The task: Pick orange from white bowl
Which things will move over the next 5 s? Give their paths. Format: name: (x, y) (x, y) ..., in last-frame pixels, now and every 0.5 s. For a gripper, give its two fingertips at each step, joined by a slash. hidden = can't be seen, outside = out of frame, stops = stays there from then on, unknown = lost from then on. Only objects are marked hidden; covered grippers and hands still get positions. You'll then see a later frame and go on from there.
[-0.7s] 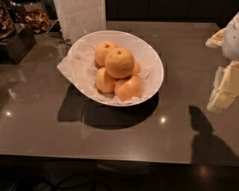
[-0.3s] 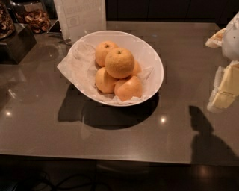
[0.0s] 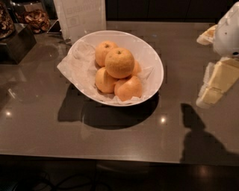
large orange: (120, 63) (120, 63) (120, 63) (120, 63) (120, 63) (120, 63) (119, 63) (119, 63) (119, 63) (120, 62) (127, 67)
robot gripper: (201, 105)/(198, 41) (162, 93)/(159, 38) (142, 89)/(141, 39) (131, 88)/(134, 42) (120, 88)/(127, 46) (117, 84)/(124, 49) (115, 81)/(121, 51) (113, 79)/(119, 53) (113, 78)/(119, 54) (113, 77)/(120, 53) (118, 85)/(126, 56)

